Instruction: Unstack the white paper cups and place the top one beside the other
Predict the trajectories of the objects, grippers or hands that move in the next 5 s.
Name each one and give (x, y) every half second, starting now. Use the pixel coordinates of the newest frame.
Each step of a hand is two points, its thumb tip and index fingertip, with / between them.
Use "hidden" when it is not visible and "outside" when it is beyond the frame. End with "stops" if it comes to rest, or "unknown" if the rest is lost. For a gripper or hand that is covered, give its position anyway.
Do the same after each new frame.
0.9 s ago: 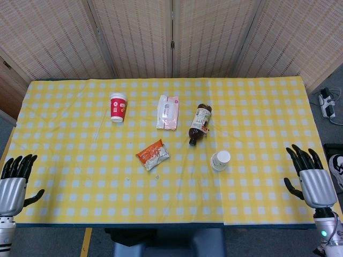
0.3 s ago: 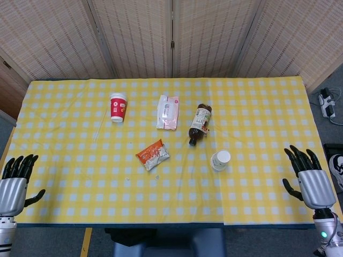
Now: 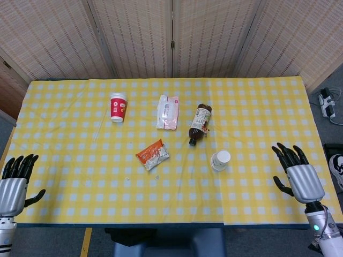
white paper cup: (221, 160) (221, 160) (221, 160) (221, 160) (220, 160) (220, 159) (221, 158) (222, 156) (217, 153) (206, 157) (203, 161)
right hand: (274, 177)/(272, 147) (247, 169)/(237, 146) (228, 167)/(216, 146) (225, 166)/(215, 146) (225, 165)/(215, 147) (225, 164)/(216, 149) (226, 162)/(218, 149) (228, 161)/(220, 148) (224, 158)/(214, 145) (211, 161)/(202, 149) (207, 163)/(198, 153)

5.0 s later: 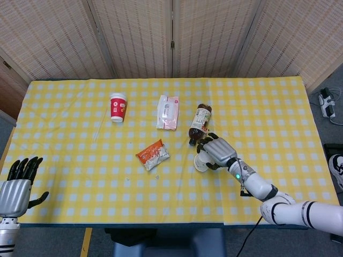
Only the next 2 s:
right hand: (207, 163)/(198, 153) (206, 164)/(197, 153) (206, 164)/(196, 152) (212, 160)/(200, 139) (254, 161)/(248, 131)

